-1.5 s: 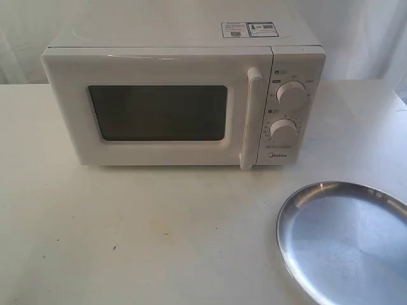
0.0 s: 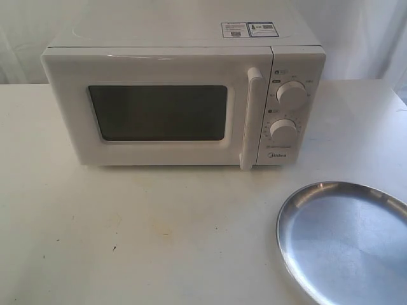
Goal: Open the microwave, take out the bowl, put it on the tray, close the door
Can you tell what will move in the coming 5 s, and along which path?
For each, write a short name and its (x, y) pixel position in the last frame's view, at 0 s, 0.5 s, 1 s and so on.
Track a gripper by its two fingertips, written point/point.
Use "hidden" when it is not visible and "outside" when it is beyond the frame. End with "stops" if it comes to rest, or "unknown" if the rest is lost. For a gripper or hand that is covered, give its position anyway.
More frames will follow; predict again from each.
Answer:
white microwave door: (162, 105) (162, 105) (162, 105) (162, 105) (162, 105) (161, 114) (157, 143) (135, 162) (114, 181) (107, 187) (110, 187)
robot's right gripper: outside (274, 68)/(274, 68) (284, 111)/(284, 111) (256, 149)/(273, 131) (236, 133)/(250, 119) (227, 145)/(231, 138) (233, 204)/(234, 197) (248, 120)/(248, 120) (178, 143)/(178, 143) (176, 133)/(189, 104) (175, 126)/(183, 100)

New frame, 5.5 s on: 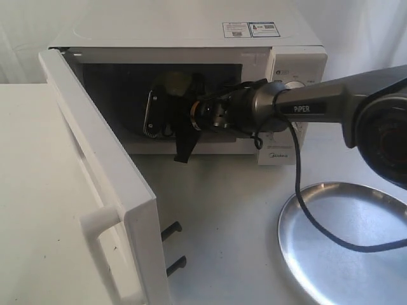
white microwave door: (109, 187) (109, 187) (109, 187) (109, 187) (109, 187) (109, 187) (109, 187) (109, 187) (115, 181) (124, 172) (150, 127)
cream bowl: (177, 93) (207, 85) (310, 175) (359, 229) (368, 240) (365, 240) (365, 240) (365, 240) hidden hidden (365, 240)
robot's right gripper: (172, 124)/(174, 116) (184, 120)/(185, 118) (277, 189)/(280, 188) (333, 264)/(335, 262) (340, 275)/(342, 273) (336, 261)/(345, 256) (299, 224)/(322, 213) (170, 136)/(170, 135) (85, 222)/(85, 222) (125, 214)/(125, 214) (332, 72)/(332, 72)

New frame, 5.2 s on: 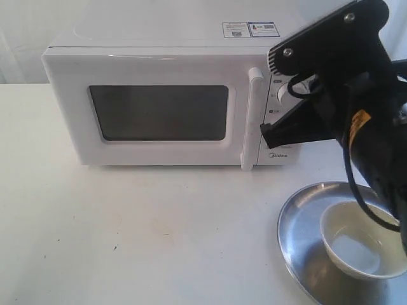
robot's right gripper: (317, 73)/(318, 73) (327, 81)/(327, 81) outside outside outside outside outside outside outside stops

